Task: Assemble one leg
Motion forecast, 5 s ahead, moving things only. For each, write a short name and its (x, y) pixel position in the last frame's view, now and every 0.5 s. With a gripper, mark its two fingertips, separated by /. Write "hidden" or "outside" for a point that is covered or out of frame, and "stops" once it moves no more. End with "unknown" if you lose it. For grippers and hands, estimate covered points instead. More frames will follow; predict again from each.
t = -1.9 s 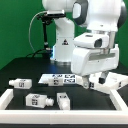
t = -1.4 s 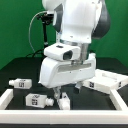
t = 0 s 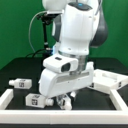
white table leg with threaded tip: (65, 101) (62, 97) (57, 90) (50, 88) (39, 87) (40, 88) stops
gripper: (61, 105)/(70, 102) (62, 98)/(69, 95) (52, 92)/(60, 89) (49, 90)/(56, 87) (37, 91)/(43, 88) (38, 91)/(45, 88) (40, 86)/(52, 81) (59, 78)/(70, 74) (75, 74)/(85, 70) (87, 85)/(96, 81) (86, 88)/(94, 85)

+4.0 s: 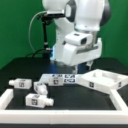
white square tabletop: (103, 81) (103, 81) (103, 81) (101, 78) (98, 74) (95, 70) (93, 70) (88, 74) (82, 82) (83, 87) (83, 91)
gripper: (75, 74)/(85, 70) (87, 85)/(96, 81) (86, 88)/(94, 85) (90, 87)/(90, 86) (83, 72)/(84, 72) (77, 71)/(78, 71) (73, 70)/(74, 70) (66, 72)/(67, 72) (59, 80)/(60, 80) (60, 83)/(61, 83) (59, 90)/(60, 90)

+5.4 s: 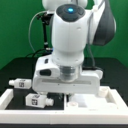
gripper: (63, 100)/(65, 100) (64, 100)/(66, 100) (59, 100)/(70, 101) (53, 83)/(73, 84) (54, 81)/(73, 83) (54, 79)/(73, 79) (57, 73)/(75, 72) (61, 75)/(78, 73) (66, 77)/(82, 75) (66, 77)/(82, 75) (63, 78)/(79, 75)

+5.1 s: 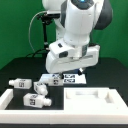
gripper: (63, 78)/(78, 75) (64, 81)/(72, 73) (65, 80)/(71, 72) (68, 81)/(72, 73) (68, 84)/(70, 75) (63, 84)/(66, 75) (62, 85)/(64, 75) (62, 83)/(64, 77) (63, 80)/(63, 80) (63, 79)/(63, 79) (56, 76)/(57, 68)

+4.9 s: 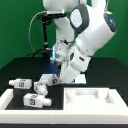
white table leg with threaded tip: (53, 81) (52, 81) (52, 80) (51, 80) (51, 78) (51, 77) (51, 77) (51, 78) stops
gripper: (58, 75)/(59, 70) (49, 80)/(52, 69) (52, 83)/(54, 71) (52, 82)/(54, 72) (52, 77)/(52, 75) (52, 76)/(52, 76) (53, 74)/(53, 74) (51, 78)/(54, 71) (51, 77)/(57, 70) (56, 79)/(60, 71) (55, 82)/(59, 73)

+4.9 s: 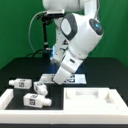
white table leg with threaded tip: (52, 79) (52, 79) (52, 79) (52, 78) (51, 78) (55, 66) (55, 63) (59, 58) (65, 52) (79, 52) (84, 54)
gripper: (56, 82)/(60, 73) (55, 82)/(59, 73) (56, 82)/(60, 73) (56, 81)/(61, 73) (57, 79)/(59, 74) (61, 68)/(64, 64) (62, 62)/(65, 58) (70, 53)/(75, 49) (68, 48)/(74, 45) (74, 51)/(81, 46) (81, 47)/(90, 43)

